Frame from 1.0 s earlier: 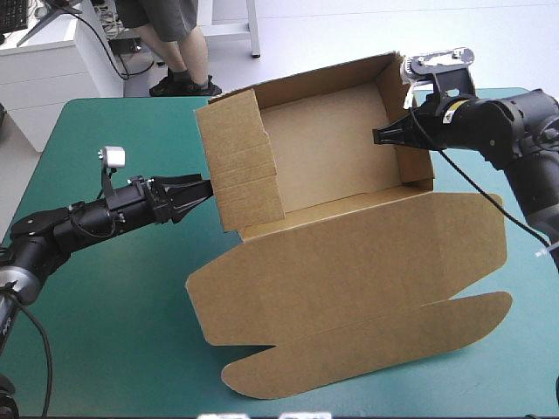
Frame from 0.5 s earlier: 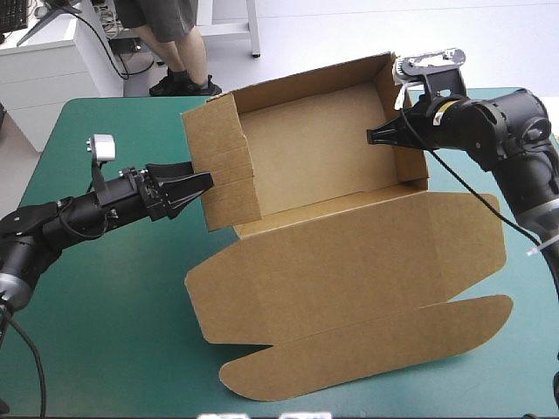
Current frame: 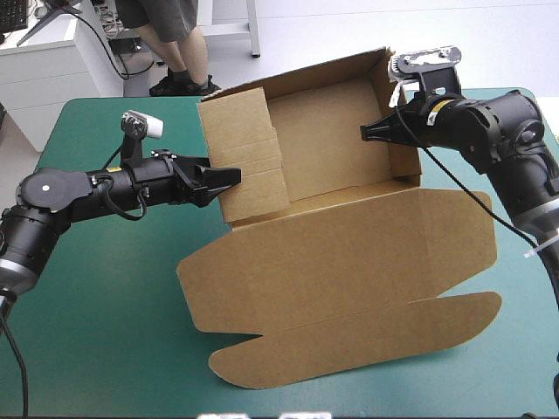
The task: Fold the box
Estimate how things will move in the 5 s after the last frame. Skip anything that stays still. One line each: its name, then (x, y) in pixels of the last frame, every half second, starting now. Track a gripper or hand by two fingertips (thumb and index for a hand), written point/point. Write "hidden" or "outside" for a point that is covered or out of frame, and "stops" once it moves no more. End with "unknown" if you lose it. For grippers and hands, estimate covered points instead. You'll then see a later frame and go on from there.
brown cardboard box: (336, 225) (328, 219) (320, 224) (312, 264) (303, 285) (308, 295) stops
left gripper: (240, 175)/(226, 168) (236, 165)/(225, 160) (232, 161)/(224, 159) (231, 185)/(224, 183) (230, 199)/(218, 198) (232, 209)/(202, 208) (216, 208)/(181, 204) (188, 202)/(156, 194) (167, 208)/(137, 197) (163, 248)/(135, 238) (160, 288)/(134, 280)
right gripper: (394, 131)/(403, 129) (394, 132)/(403, 131) (392, 140)/(401, 139) (381, 169)/(389, 169) (367, 190)/(379, 188) (356, 205)/(387, 201) (357, 203)/(395, 196) (365, 192)/(401, 183) (369, 186)/(404, 175) (361, 196)/(397, 186) (353, 207)/(390, 196)

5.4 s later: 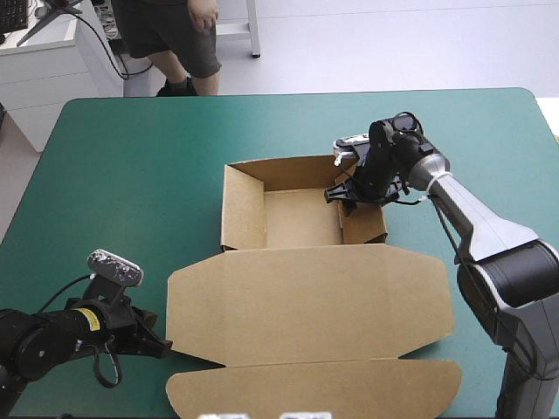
brown cardboard box: (310, 299) (311, 302) (382, 256) (472, 239) (476, 242) stops
left gripper: (157, 317)/(133, 310) (157, 317)/(133, 310) (157, 317)/(133, 310) (157, 317)/(133, 310) (157, 317)/(133, 310) (157, 317)/(133, 310) (157, 314)/(133, 307) (156, 310)/(130, 304) (154, 310)/(126, 306) (156, 326)/(131, 319) (159, 341)/(135, 333)
right gripper: (348, 214)/(385, 203) (359, 210)/(368, 208) (431, 164)/(438, 162) outside outside outside (492, 155)/(527, 156) (478, 212)/(511, 214) (456, 260)/(489, 260) (453, 294)/(485, 292) (450, 328)/(481, 324)
human hand: (192, 22)/(200, 31) (187, 20)/(195, 30) (137, 27)/(144, 34) outside outside (145, 4)/(155, 8) (168, 11)/(179, 17) outside outside outside (154, 7)/(164, 12)

